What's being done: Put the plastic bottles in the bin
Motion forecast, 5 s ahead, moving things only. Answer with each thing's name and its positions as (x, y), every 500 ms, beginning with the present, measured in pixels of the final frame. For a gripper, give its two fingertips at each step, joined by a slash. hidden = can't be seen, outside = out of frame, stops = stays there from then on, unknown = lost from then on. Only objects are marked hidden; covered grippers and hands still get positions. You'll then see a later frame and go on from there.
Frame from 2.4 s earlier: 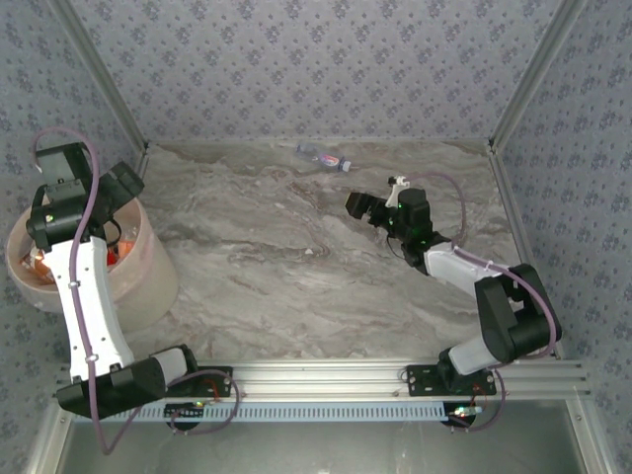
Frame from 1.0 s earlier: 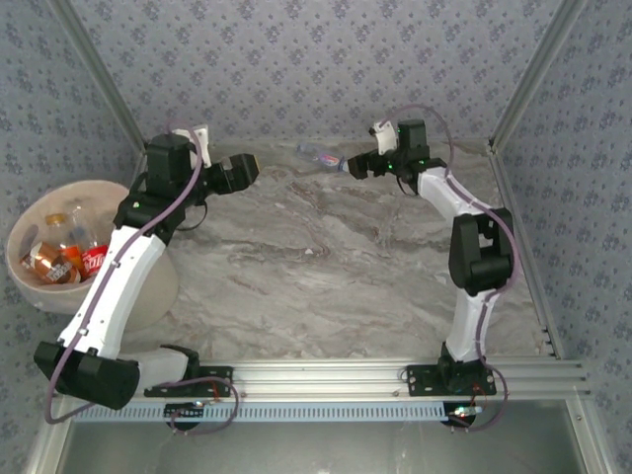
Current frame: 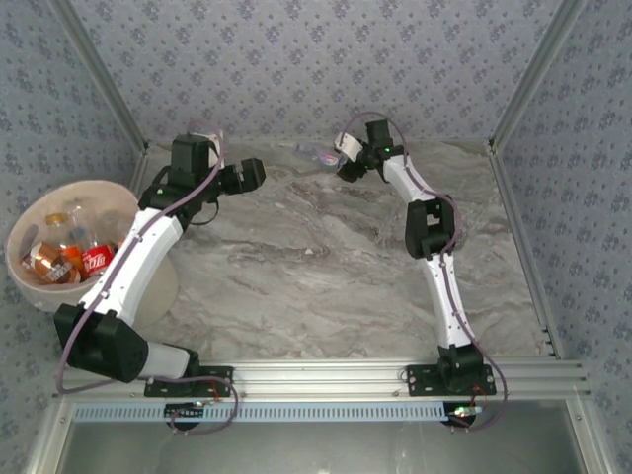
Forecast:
clear plastic bottle with white cap: (322, 157) (322, 161) (322, 165) (322, 173) (318, 187) (314, 192) (311, 191) (292, 184) (264, 177) (241, 171) hidden
robot's left gripper: (227, 175)/(259, 169) (228, 177)/(261, 171) (230, 176)/(262, 170) (256, 187)/(283, 177) (288, 191)/(310, 181) (310, 185)/(326, 180) (312, 182)/(322, 178) (298, 173)/(310, 170) (277, 170)/(291, 168) (219, 154)/(238, 152) (98, 159)/(124, 151)
robot's right gripper: (340, 170)/(350, 153) (339, 169)/(344, 159) (346, 178)/(350, 170) (343, 194)/(349, 187) (333, 216)/(341, 210) (325, 222)/(332, 217) (318, 232)/(337, 211) (349, 211)/(378, 193) (370, 195)/(405, 187) (371, 191)/(407, 185) (368, 189)/(403, 182)

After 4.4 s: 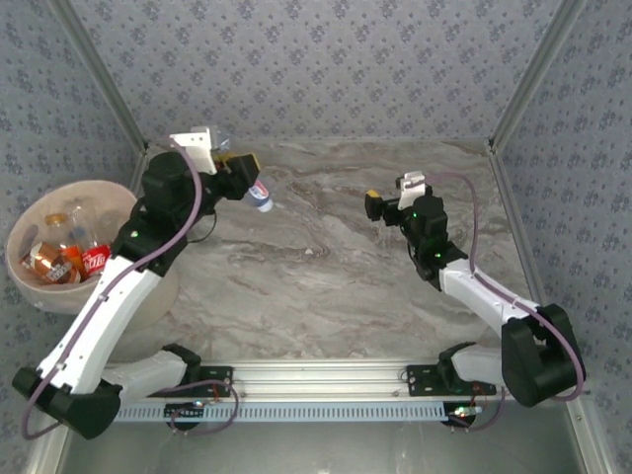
clear plastic bottle with white cap: (241, 171) hidden hidden hidden hidden hidden hidden hidden (96, 249) stops
robot's left gripper: (235, 157)/(252, 156) (118, 156)/(143, 149) (50, 195)/(77, 185) (26, 250)/(54, 229) (28, 239)/(69, 206) (71, 221)/(108, 192) (97, 205)/(131, 177) (167, 163)/(200, 156) (222, 165)/(259, 170) (194, 216)/(228, 217) (185, 230)/(218, 228)
robot's right gripper: (372, 191)/(408, 185) (369, 188)/(404, 182) (366, 184)/(401, 178) (365, 179)/(401, 173) (363, 182)/(398, 175) (364, 182)/(400, 175) (364, 183)/(399, 176) (371, 185)/(408, 180) (398, 198)/(437, 197) (444, 215)/(482, 225) (439, 221)/(473, 230)

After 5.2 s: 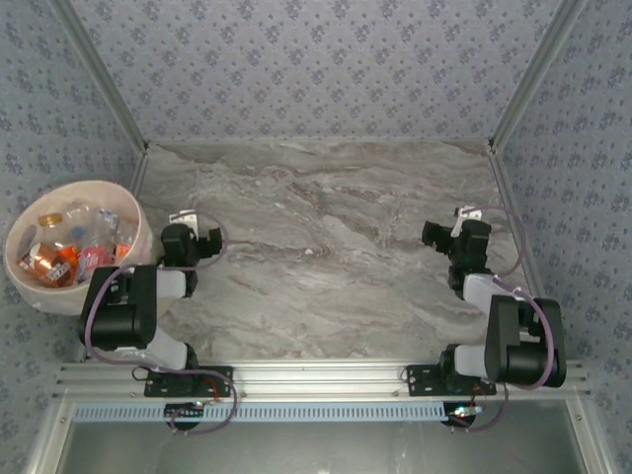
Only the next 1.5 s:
robot's right gripper: (432, 223)/(466, 230) (420, 236)/(453, 238) (420, 218)/(453, 220) (419, 222)/(451, 224)

